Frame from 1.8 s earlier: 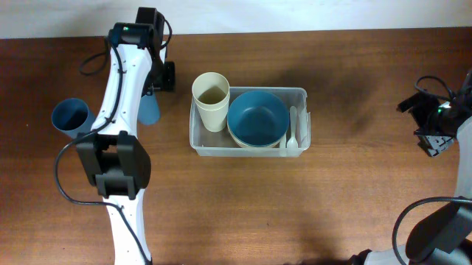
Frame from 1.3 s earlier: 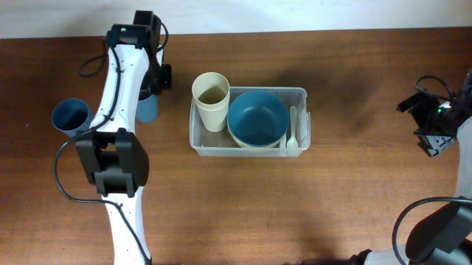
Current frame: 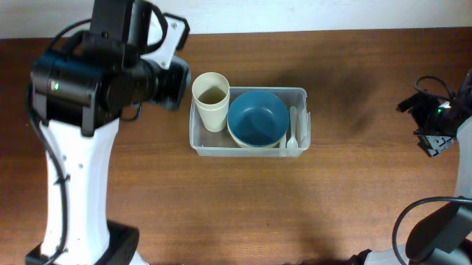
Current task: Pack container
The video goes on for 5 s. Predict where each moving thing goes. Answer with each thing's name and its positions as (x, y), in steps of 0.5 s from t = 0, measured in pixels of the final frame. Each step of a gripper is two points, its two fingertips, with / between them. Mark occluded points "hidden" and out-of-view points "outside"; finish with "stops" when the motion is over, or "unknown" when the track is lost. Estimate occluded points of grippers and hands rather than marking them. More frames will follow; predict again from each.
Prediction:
blue plastic cup: (161, 79) (199, 121) (211, 125) (211, 127) (210, 128) (209, 129) stops
robot's left gripper: (181, 82)/(181, 82) (205, 129)/(205, 129) (213, 132)/(213, 132) (212, 133)/(212, 133) (212, 134)/(212, 134) (208, 131)/(213, 139) (208, 130)/(213, 139) (201, 108)/(217, 126) (120, 82)/(165, 91) (86, 89)/(132, 85) (61, 108)/(102, 93)

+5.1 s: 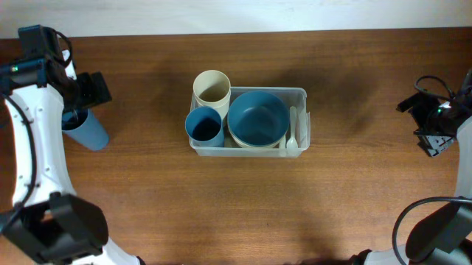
blue plastic cup: (80, 124) (86, 125) (95, 123) (119, 107) (161, 95) (196, 115) (198, 121) (197, 122) (197, 117) (204, 123) (212, 123)
robot's left gripper: (62, 111)/(102, 95) (93, 118)/(106, 112) (108, 114)/(108, 114) (130, 94)/(130, 94) (173, 102)/(173, 102) (204, 123)/(204, 123) (197, 116)/(215, 132) (208, 118)/(208, 118) (208, 115)/(210, 117) (201, 109)/(216, 122) (197, 101)/(215, 114)

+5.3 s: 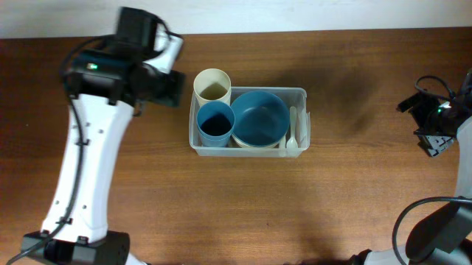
robot's left gripper: (151, 83)/(177, 89) (82, 86)/(128, 77) (80, 99)/(126, 91) (50, 68)/(109, 60) (109, 135)/(155, 139) (131, 158)/(172, 165) (134, 165)/(173, 171) stops
robot's right gripper: (399, 109)/(418, 140) (399, 109)/(418, 140) (399, 109)/(418, 140) (399, 109)/(418, 140) (399, 109)/(418, 140) (399, 109)/(418, 140) (399, 109)/(418, 140) (399, 109)/(418, 140) (403, 113)/(426, 143) (385, 94)/(421, 117) (381, 108)/(424, 128)

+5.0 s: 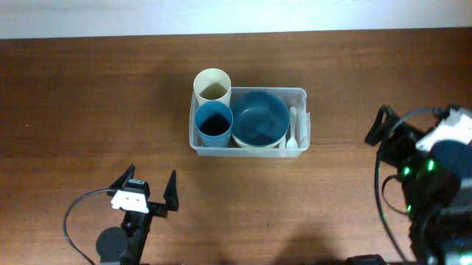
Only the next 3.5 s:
robot's right gripper: (381, 108)/(424, 128) (351, 144)/(386, 153) (345, 154)/(382, 158) (335, 158)/(373, 159) stops

